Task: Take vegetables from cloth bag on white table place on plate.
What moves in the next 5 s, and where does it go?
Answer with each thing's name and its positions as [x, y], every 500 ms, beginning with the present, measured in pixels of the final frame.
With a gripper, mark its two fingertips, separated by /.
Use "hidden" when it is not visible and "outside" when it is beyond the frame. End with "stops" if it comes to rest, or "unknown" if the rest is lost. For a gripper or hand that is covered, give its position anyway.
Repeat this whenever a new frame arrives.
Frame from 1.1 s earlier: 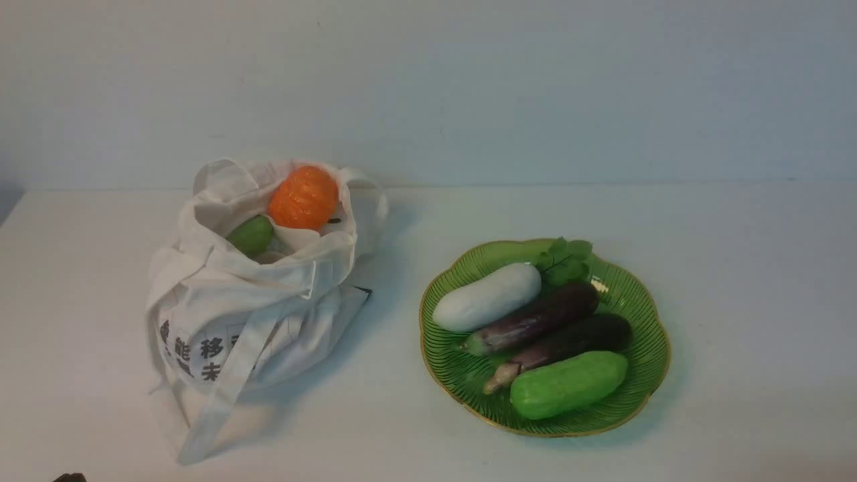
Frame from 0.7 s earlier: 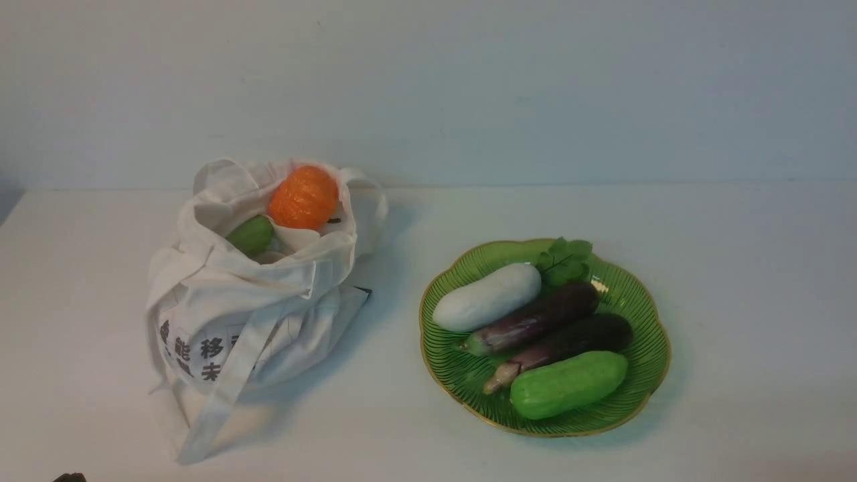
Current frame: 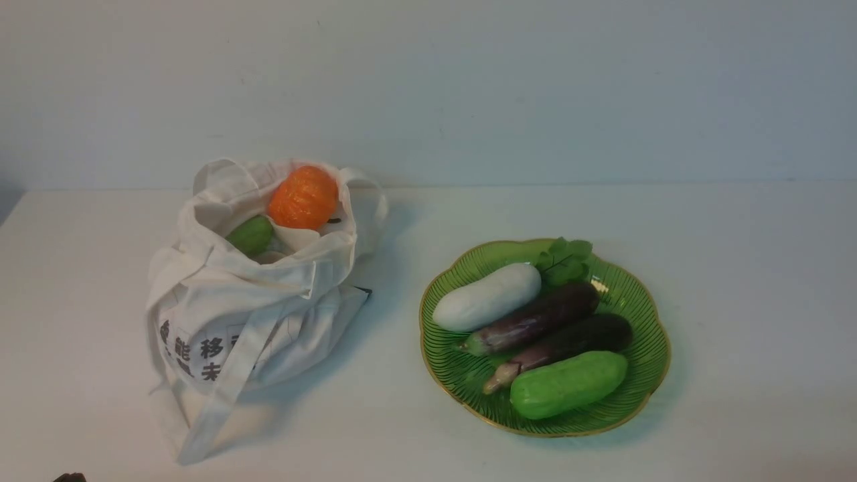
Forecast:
small orange pumpkin: [304, 199] [304, 199] [304, 199] [304, 200] [302, 201] [300, 201] [294, 196] [284, 170] [457, 267] [504, 331] [480, 349]
robot's left gripper: outside outside [13, 236]/[13, 236] [178, 198]/[178, 198] [292, 173]/[296, 175] [294, 180]/[338, 206] [296, 189]/[326, 209] [256, 121]/[294, 141] [460, 201]/[496, 226] [534, 291]/[571, 323] [498, 198]/[550, 233]

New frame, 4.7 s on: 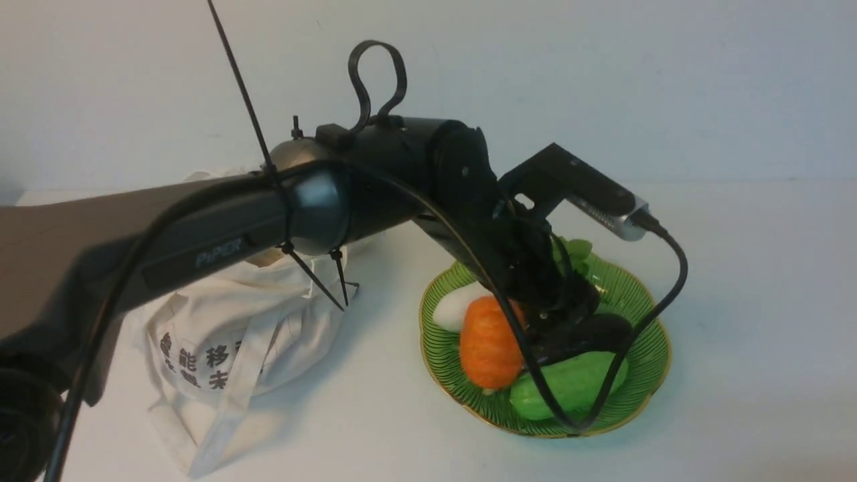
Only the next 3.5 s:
small orange pumpkin: [493, 343] [468, 355] stops
robot's left gripper: [526, 277]/[578, 323] [363, 15]/[368, 17] outside outside outside [23, 459]/[24, 459] outside outside

